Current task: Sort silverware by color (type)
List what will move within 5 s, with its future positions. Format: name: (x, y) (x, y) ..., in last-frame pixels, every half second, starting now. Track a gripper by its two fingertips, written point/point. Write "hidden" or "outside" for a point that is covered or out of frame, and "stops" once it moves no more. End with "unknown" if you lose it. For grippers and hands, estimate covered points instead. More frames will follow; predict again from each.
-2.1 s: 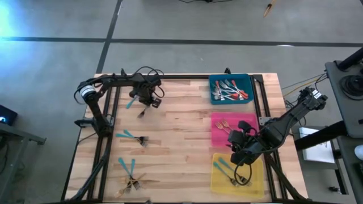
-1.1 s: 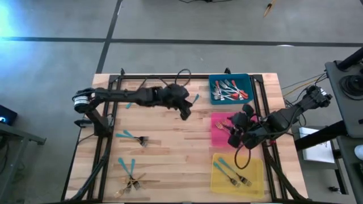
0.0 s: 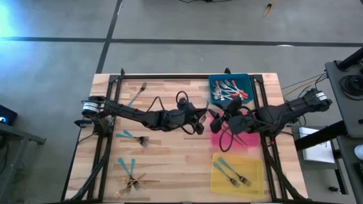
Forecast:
teal-handled fork: (205, 112) (205, 112) (209, 112) (221, 139) (234, 166) hidden hidden hidden (230, 178) stops
robot's left gripper: (207, 109)/(207, 109) (207, 110)/(207, 110) (207, 110)/(207, 110) (200, 114)/(200, 114) (182, 120)/(182, 120) (170, 130)/(170, 130) (144, 133)/(144, 133) (133, 118)/(136, 122) (136, 97)/(140, 99) (137, 93)/(140, 95) (138, 93)/(141, 95)
robot's right gripper: (208, 109)/(213, 104) (205, 105)/(210, 100) (206, 102)/(207, 102) (211, 112)/(211, 112) (228, 164)/(228, 164) (227, 172)/(227, 171) (219, 171)/(220, 167) (216, 166)/(216, 161) stops

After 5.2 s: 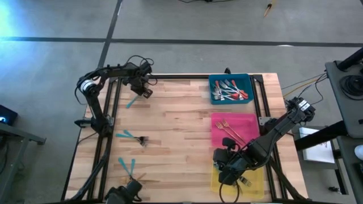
teal-handled fork: (137, 96) (141, 92) (168, 98) (190, 107) (196, 114) (198, 113) (198, 114) (199, 116) (199, 116) (207, 135) (222, 156)
robot's left gripper: (138, 95)/(139, 96) (143, 89)/(143, 89) (173, 93)/(173, 93) (192, 105)/(192, 105) (197, 113)/(197, 113) (198, 113)/(198, 113) (198, 113)/(198, 113) (198, 113)/(198, 113) (199, 114)/(199, 115) (197, 122)/(197, 125) (178, 132)/(178, 135)
robot's right gripper: (215, 165)/(215, 161) (215, 164)/(215, 161) (208, 146)/(209, 143) (201, 133)/(205, 128) (197, 127)/(203, 122) (194, 122)/(200, 117) (196, 121)/(198, 120) (197, 120)/(197, 120) (199, 119)/(199, 119) (205, 124)/(205, 124) (230, 171)/(230, 171)

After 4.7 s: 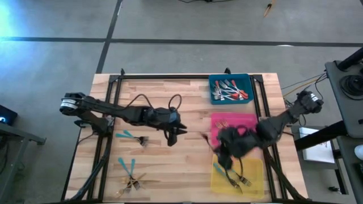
teal-handled fork: (212, 146) (231, 165) stops
teal-handled fork: (135, 138) (135, 138) hidden hidden hidden hidden hidden hidden hidden (136, 140) (144, 137)
teal-handled fork: (132, 137) (132, 137) (132, 137) hidden (132, 137) (132, 137) (132, 137) (132, 137) (131, 141) (130, 145) (131, 145)
robot's left gripper: (187, 128)/(187, 131) (176, 133)/(176, 136) (156, 138)/(157, 141) (138, 139)/(140, 142) (130, 136)/(130, 140) (134, 139)/(134, 142) (136, 139)/(136, 142) (139, 138)/(138, 141) (139, 137)/(139, 140) (138, 141)/(138, 141) (148, 137)/(148, 137)
robot's right gripper: (214, 151)/(214, 151) (240, 175)/(240, 175) (239, 177)/(239, 174) (232, 173)/(234, 168) (231, 172)/(233, 167) (229, 170)/(231, 166) stops

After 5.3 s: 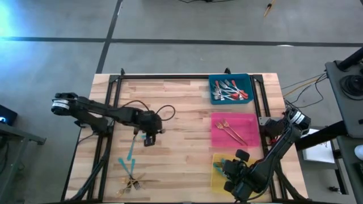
teal-handled fork: (153, 134) (175, 132) (185, 125) (194, 123) (192, 124) (190, 125) (192, 129) (192, 129) (194, 129) (197, 129) (202, 135)
robot's left gripper: (158, 133)/(158, 133) (183, 130)/(183, 130) (180, 116)/(180, 116) (196, 120)/(196, 120) (192, 124)/(192, 124) (190, 122)/(190, 122) (193, 128)/(193, 128) (193, 129)/(193, 129) (195, 133)/(195, 133) stops
robot's right gripper: (227, 171)/(228, 167) (222, 168)/(224, 164) (203, 151)/(205, 148) (195, 142)/(198, 139) (194, 138)/(197, 134) (192, 137)/(198, 132) (191, 140)/(196, 134) (193, 140)/(198, 133) (192, 135)/(196, 130) (194, 135)/(194, 135) (203, 132)/(203, 132)

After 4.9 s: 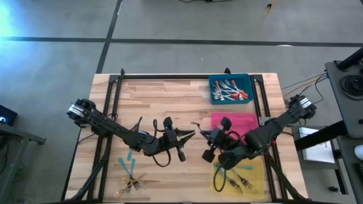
teal-handled fork: (199, 129) (213, 157) (230, 169) (229, 171) (229, 171) (229, 171) (229, 171) (229, 171) hidden hidden hidden
teal-handled fork: (133, 143) (133, 143) (133, 143) (133, 143) (133, 143) (136, 142) (144, 139) (152, 135) (172, 140) (194, 146) (200, 143)
robot's left gripper: (194, 132)/(195, 133) (185, 132)/(186, 136) (181, 136)/(182, 140) (153, 145)/(153, 149) (131, 140)/(133, 142) (131, 140)/(134, 142) (132, 140)/(134, 142) (144, 138)/(144, 138) (183, 139)/(183, 139) (201, 145)/(201, 145) (202, 140)/(202, 140)
robot's right gripper: (200, 132)/(201, 132) (216, 163)/(216, 163) (235, 180)/(235, 180) (235, 181)/(236, 178) (234, 184)/(236, 181) (233, 184)/(235, 181) (233, 184)/(234, 181) (232, 183)/(233, 180) (205, 168)/(206, 165) (200, 171)/(202, 164) (200, 160)/(204, 152)

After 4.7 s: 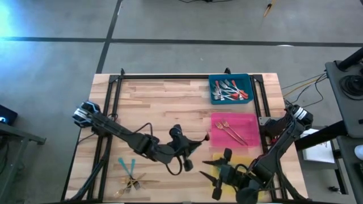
teal-handled fork: (199, 144) (200, 142) (201, 141) (199, 142) (201, 150) (217, 164) (230, 172) stops
robot's left gripper: (201, 142)/(201, 142) (202, 140)/(202, 140) (202, 143)/(202, 143) (202, 143)/(202, 143) (192, 140)/(193, 141) (173, 146)/(173, 147) (168, 149)/(168, 150) (144, 162)/(144, 163) (138, 178)/(138, 179) (142, 187)/(142, 189) (141, 180)/(140, 185)
robot's right gripper: (200, 170)/(202, 162) (199, 156)/(203, 149) (197, 147)/(201, 142) (199, 144)/(199, 144) (206, 152)/(206, 152) (230, 178)/(230, 177) (244, 183)/(245, 181) (243, 186)/(245, 181) (240, 184)/(242, 180) (238, 186)/(240, 182) (237, 188)/(239, 185)

